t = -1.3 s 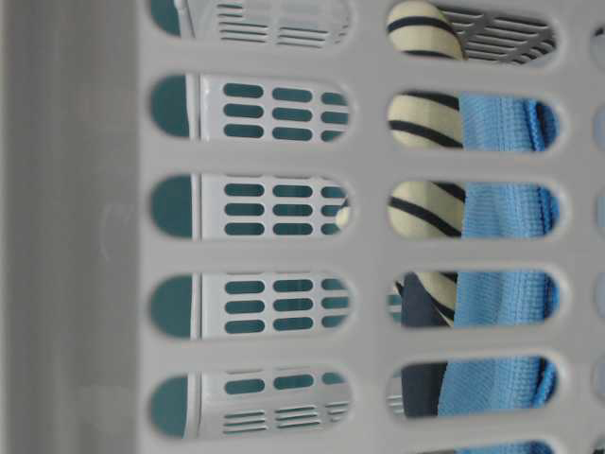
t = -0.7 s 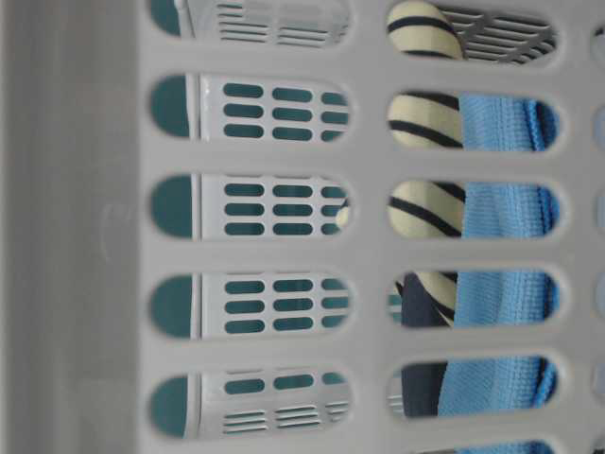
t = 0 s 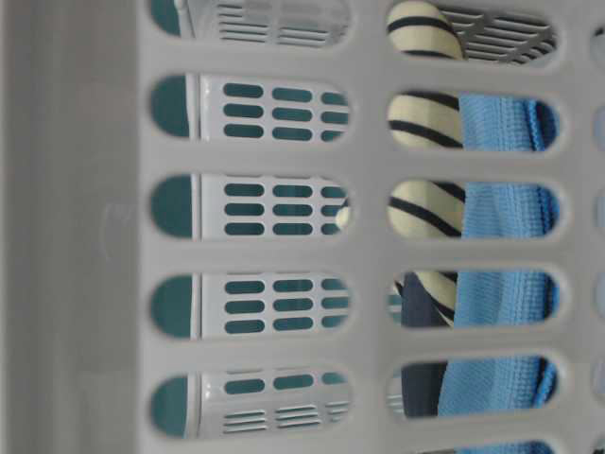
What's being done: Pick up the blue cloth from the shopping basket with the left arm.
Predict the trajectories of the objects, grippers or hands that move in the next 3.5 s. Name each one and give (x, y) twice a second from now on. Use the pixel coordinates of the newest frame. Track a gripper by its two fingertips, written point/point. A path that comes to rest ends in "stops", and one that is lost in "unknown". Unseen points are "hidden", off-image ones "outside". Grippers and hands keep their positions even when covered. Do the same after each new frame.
blue cloth: (506, 274) (506, 274) (506, 274) (509, 274) (510, 273) (320, 264) hidden hidden
black robot gripper: outside outside (310, 305)/(304, 282) (437, 301)/(421, 271) (554, 286)/(534, 258) (333, 245)/(325, 238) outside outside

